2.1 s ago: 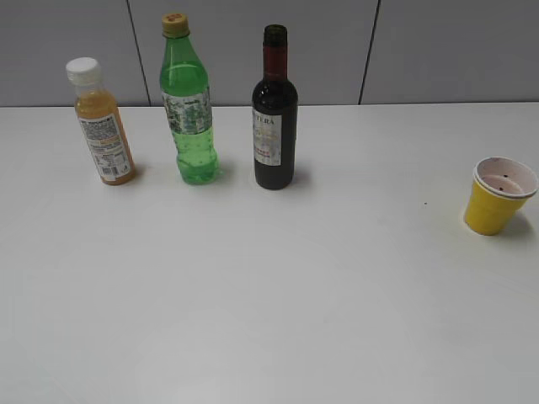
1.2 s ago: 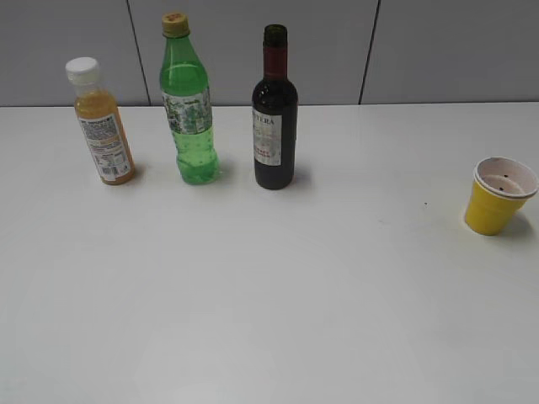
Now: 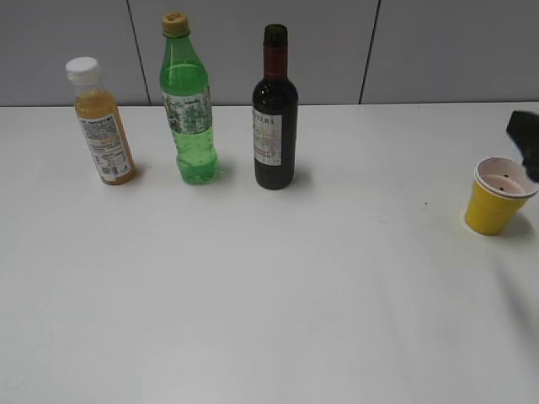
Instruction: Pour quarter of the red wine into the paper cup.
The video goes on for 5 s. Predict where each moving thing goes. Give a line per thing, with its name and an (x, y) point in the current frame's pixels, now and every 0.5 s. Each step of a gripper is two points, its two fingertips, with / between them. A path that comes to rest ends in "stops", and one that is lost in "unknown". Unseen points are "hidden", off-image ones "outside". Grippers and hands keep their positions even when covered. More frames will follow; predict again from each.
yellow paper cup: (499, 196) (499, 196) (499, 196) (499, 196) (499, 196) (499, 196) (499, 196) (494, 187) (444, 178) (336, 194) (264, 217)
robot's right gripper: (518, 122)/outside (499, 175)/outside (491, 196)/outside (477, 225)/(536, 224) (477, 210)/(533, 214) (462, 214)/(513, 217) (458, 201)/(505, 205) (467, 202)/(501, 205) (399, 185)/(428, 175) (300, 224)/(309, 195) (235, 257)/(237, 226)

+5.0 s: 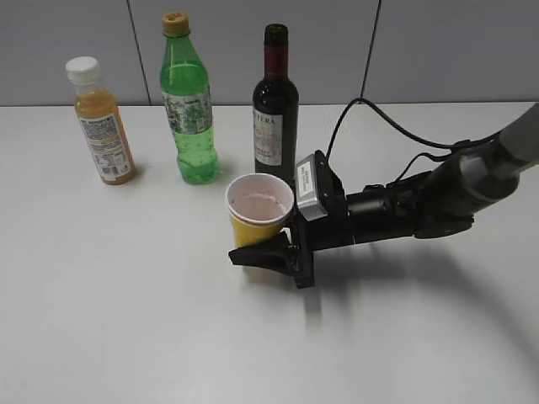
yellow paper cup: (259, 219) (255, 235) stops
robot's right gripper: (234, 256)/(235, 226) (239, 275)/(236, 244) (245, 277)/(244, 235) (282, 263)/(287, 221) (336, 185)/(359, 151) (436, 166)/(480, 156) (513, 128)/outside outside outside outside outside

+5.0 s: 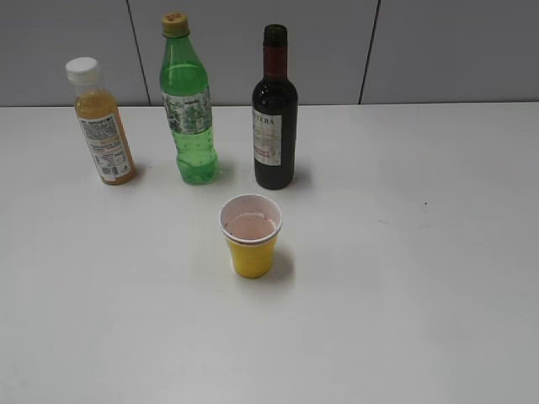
robot's left gripper: outside outside outside outside outside outside outside outside outside outside (82, 63)/(131, 83)

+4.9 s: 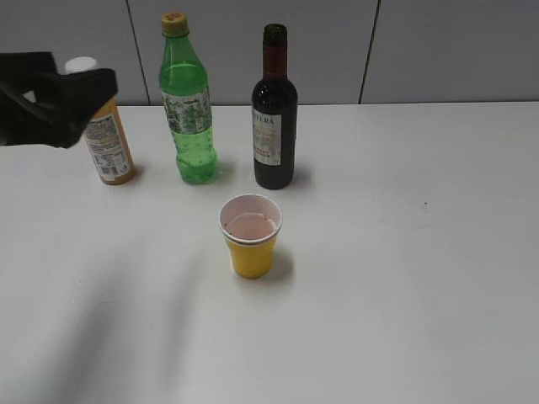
red wine bottle: (275, 116) (275, 116) (275, 116) (275, 116) (275, 116) (283, 117) (292, 119) (296, 120) (298, 120) (295, 101) (285, 71)
robot's left gripper: (42, 58)/(97, 76) (155, 85)/(193, 110) (210, 88)/(247, 115) (231, 97)/(266, 121) (244, 109)/(278, 132) (257, 115)/(291, 137) (278, 119)/(310, 139) (285, 127)/(314, 144) (290, 126)/(317, 142) (287, 112)/(315, 128) (282, 72)/(313, 88)

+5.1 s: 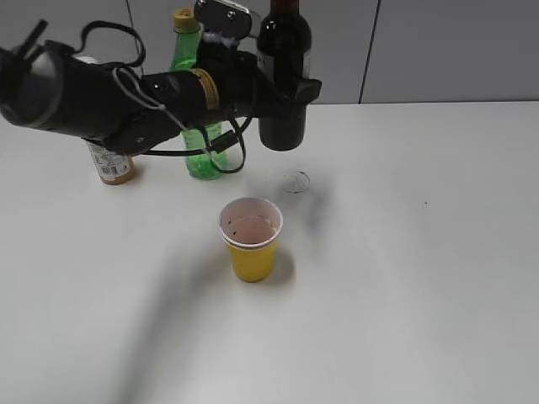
red wine bottle: (283, 66) (223, 70) (155, 103) (100, 139) (90, 141) (109, 159) (110, 178) (119, 184) (132, 172) (134, 167) (139, 159)
robot's left gripper: (277, 68)/(309, 85) (224, 59)/(260, 81) (132, 117)/(173, 143) (83, 136)/(125, 167) (59, 129)/(97, 169) (78, 148)/(108, 190) (81, 165)/(102, 208) (97, 164)/(107, 208) (112, 149)/(117, 192) (108, 147)/(118, 190) (109, 145)/(135, 185)

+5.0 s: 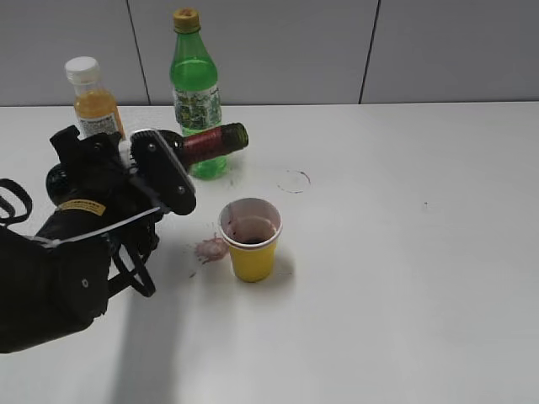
red wine bottle: (136, 162) (163, 115) (198, 86) (252, 81) (284, 103) (277, 112) (278, 122) (280, 133) stops
robot's left gripper: (108, 146)/(132, 186) (142, 113)/(182, 143) (195, 84)/(230, 107) (252, 78)/(280, 99) (285, 103)/(309, 125) (279, 112)/(299, 135) (281, 124)/(300, 147) (283, 131)/(302, 154) (288, 105)/(310, 130) (288, 43)/(313, 69) outside

